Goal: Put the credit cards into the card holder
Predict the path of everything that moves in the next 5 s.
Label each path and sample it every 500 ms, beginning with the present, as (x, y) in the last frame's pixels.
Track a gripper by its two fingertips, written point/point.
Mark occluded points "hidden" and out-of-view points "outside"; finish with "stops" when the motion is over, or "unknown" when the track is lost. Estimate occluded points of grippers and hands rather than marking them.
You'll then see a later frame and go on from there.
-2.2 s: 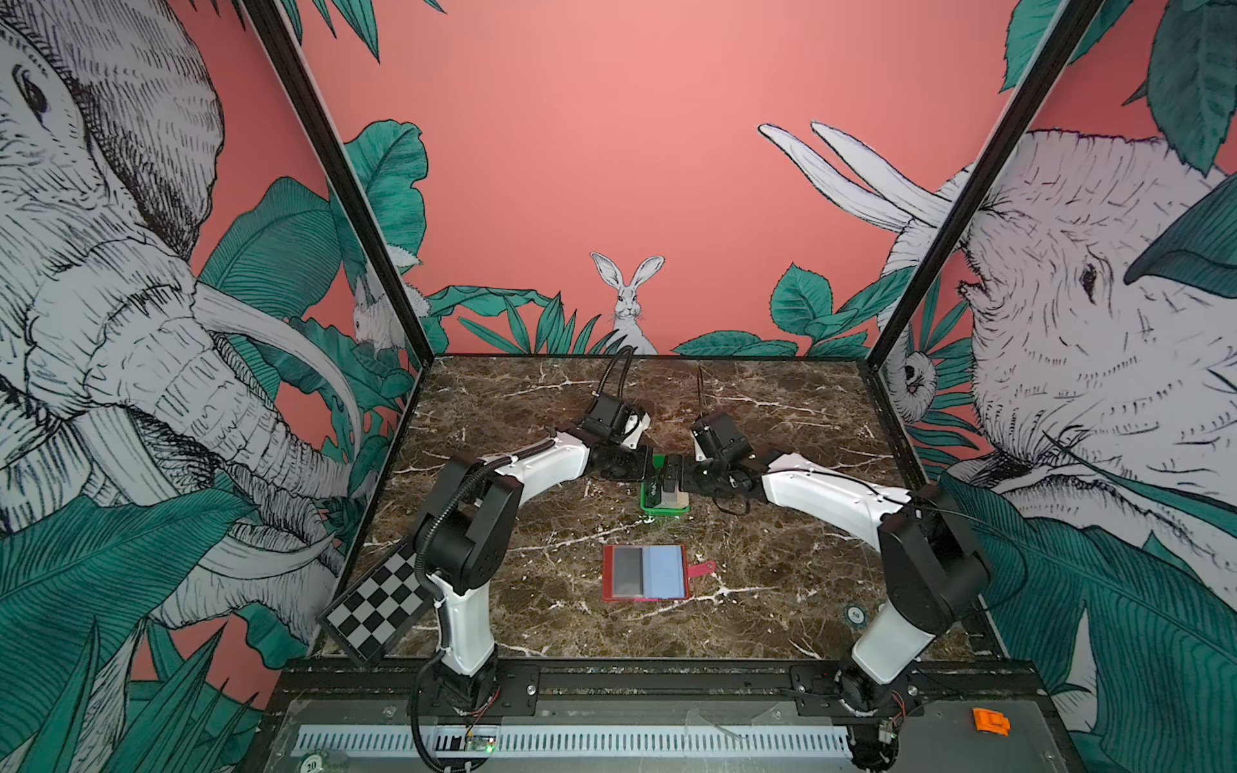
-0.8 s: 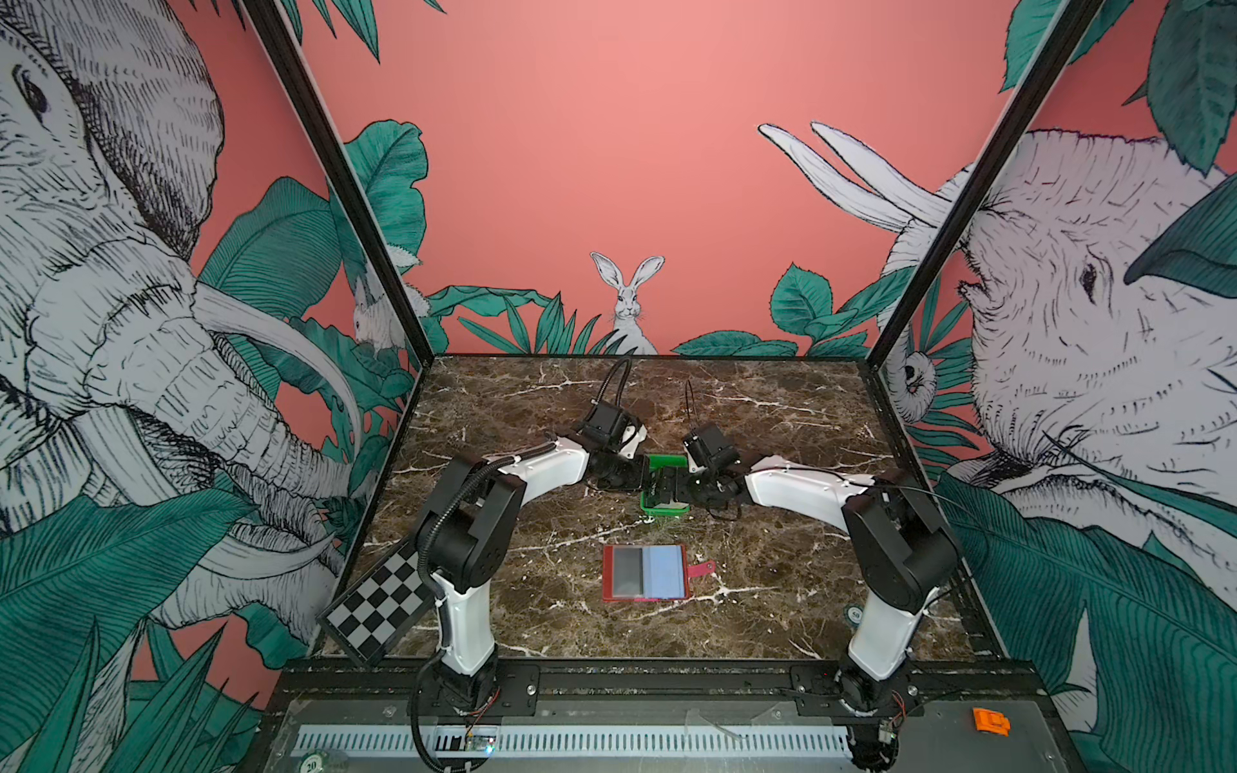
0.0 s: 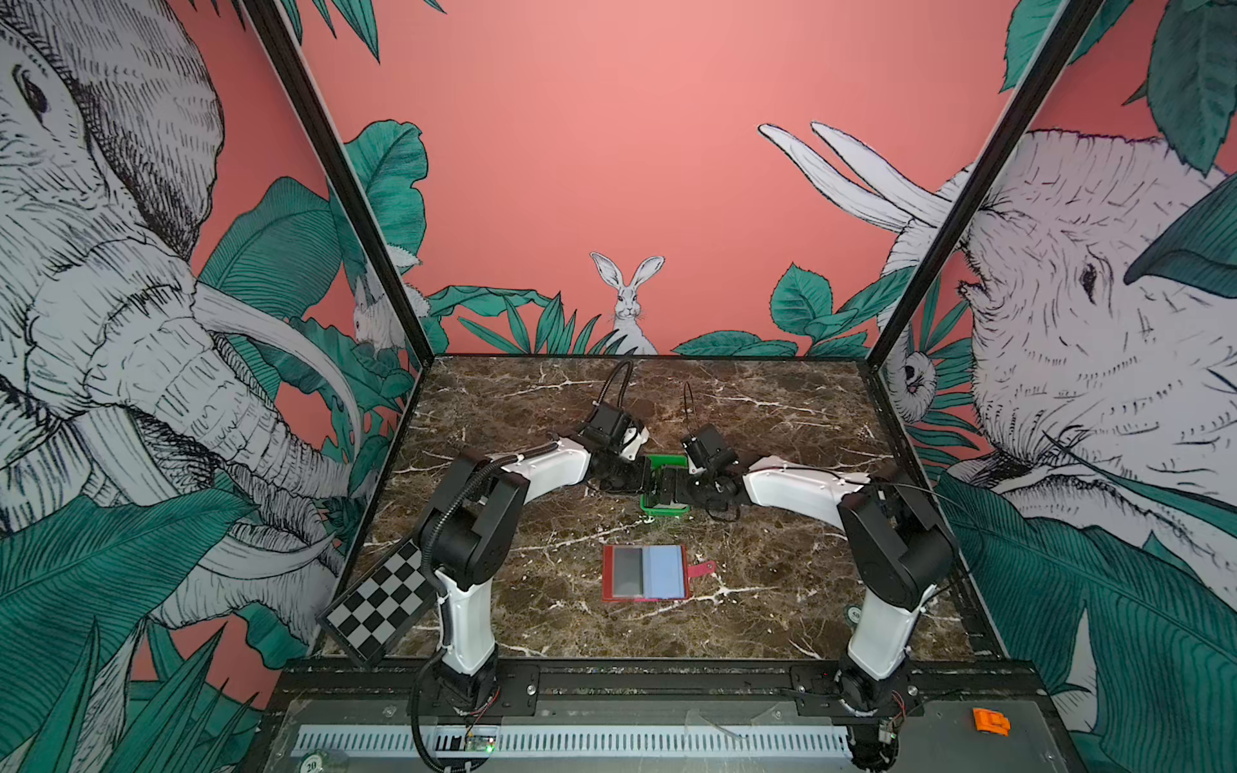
robot's right gripper: (659, 492)/(698, 497) (662, 487)/(702, 493) (663, 483)/(702, 490) (661, 497)/(702, 502) (664, 490)/(705, 496) (664, 489)/(703, 496) (668, 501)/(681, 505) (663, 503)/(669, 505) (663, 505)/(665, 505) (670, 504)/(671, 504) (677, 503)/(678, 503)

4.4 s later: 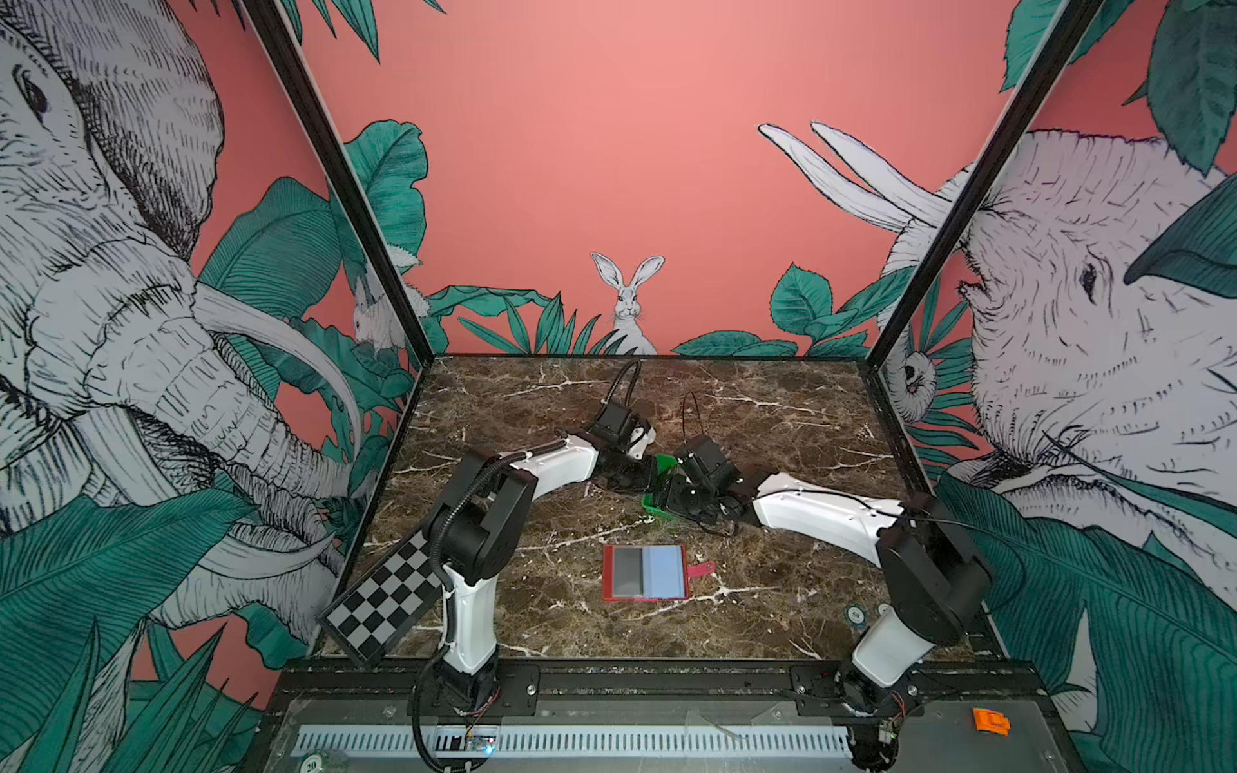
dark credit card: hidden hidden (669, 489) (672, 487) (674, 485) (673, 480) (668, 478) (661, 487) (655, 500) (648, 514) (641, 534)
robot's left gripper: (656, 487)/(661, 487) (652, 474)/(657, 474) (656, 472)/(662, 471) (644, 499)/(650, 498) (652, 514)/(660, 509) (658, 498)/(663, 493) (661, 490)/(665, 484) (663, 482)/(663, 480) (659, 485)/(659, 485) (637, 532)/(637, 532) (627, 554)/(628, 554)
robot's right gripper: (667, 503)/(668, 504) (677, 502)/(678, 502) (682, 512)/(684, 513) (676, 509)/(678, 509) (677, 507)/(678, 507) (684, 495)/(685, 495) (684, 490)/(685, 490) (680, 499)/(681, 500) (682, 507)/(687, 509) (686, 548)/(694, 548) (686, 566)/(692, 567)

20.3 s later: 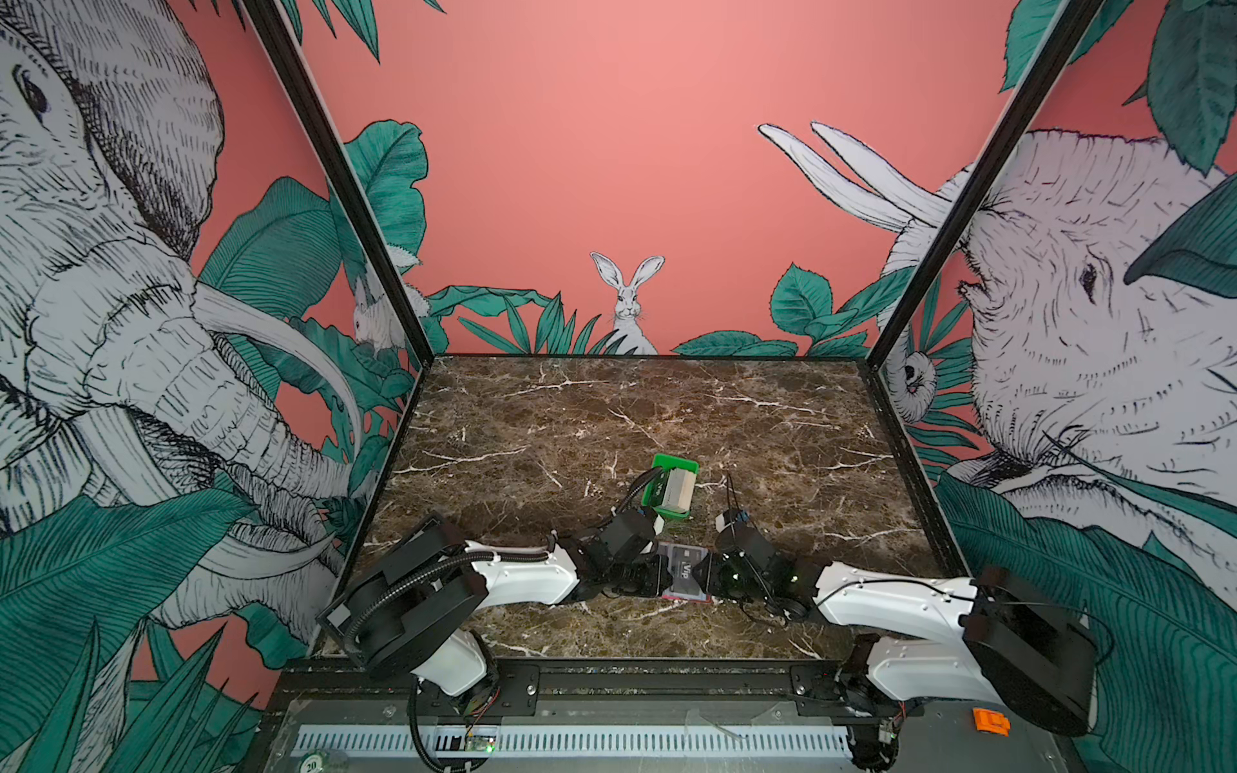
dark credit card: (684, 570) (685, 570) (687, 569) (688, 568) (687, 567) (681, 565) (666, 562) (654, 563) stops
robot's left gripper: (671, 582)/(672, 582) (670, 585)/(672, 585) (673, 584)/(674, 584) (674, 583)/(675, 583) (673, 583)/(675, 583) (668, 583)/(670, 583) (660, 575)/(662, 575) (647, 572)/(648, 571) (644, 570)/(645, 570) (625, 558)/(627, 558) (617, 533)/(621, 532)
robot's right gripper: (693, 572)/(702, 574) (693, 572)/(703, 574) (693, 571)/(704, 574) (694, 569)/(705, 572) (690, 568)/(700, 570) (681, 565)/(691, 567) (669, 563)/(683, 564) (653, 560)/(670, 560) (642, 564)/(662, 564) (633, 559)/(653, 558) (652, 528)/(679, 524)

